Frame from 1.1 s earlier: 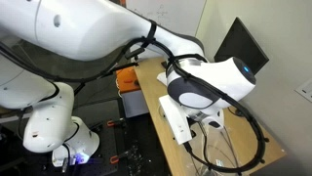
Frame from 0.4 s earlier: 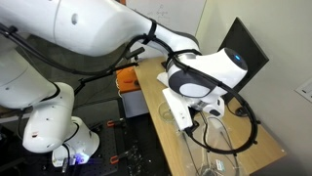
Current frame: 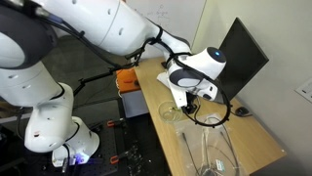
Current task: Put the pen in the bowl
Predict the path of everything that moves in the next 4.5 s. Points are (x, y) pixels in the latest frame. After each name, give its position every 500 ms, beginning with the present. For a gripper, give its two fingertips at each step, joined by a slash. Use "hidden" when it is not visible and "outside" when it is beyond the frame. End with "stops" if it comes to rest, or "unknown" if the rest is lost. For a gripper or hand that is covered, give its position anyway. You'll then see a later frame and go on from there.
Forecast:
yellow highlighter pen: (178, 110) (178, 110) (178, 110) (178, 110) (178, 110) (179, 111) (182, 109) (188, 106) (190, 106) (179, 109)
gripper: (185, 112)/(179, 97) (185, 114)/(180, 101) (187, 115)/(182, 103) (187, 115)/(183, 105) (184, 114)/(182, 109) (184, 112)/(183, 110) (185, 111)/(185, 109) (195, 108)/(194, 106) (201, 106)/(200, 104) (188, 111)/(188, 109)

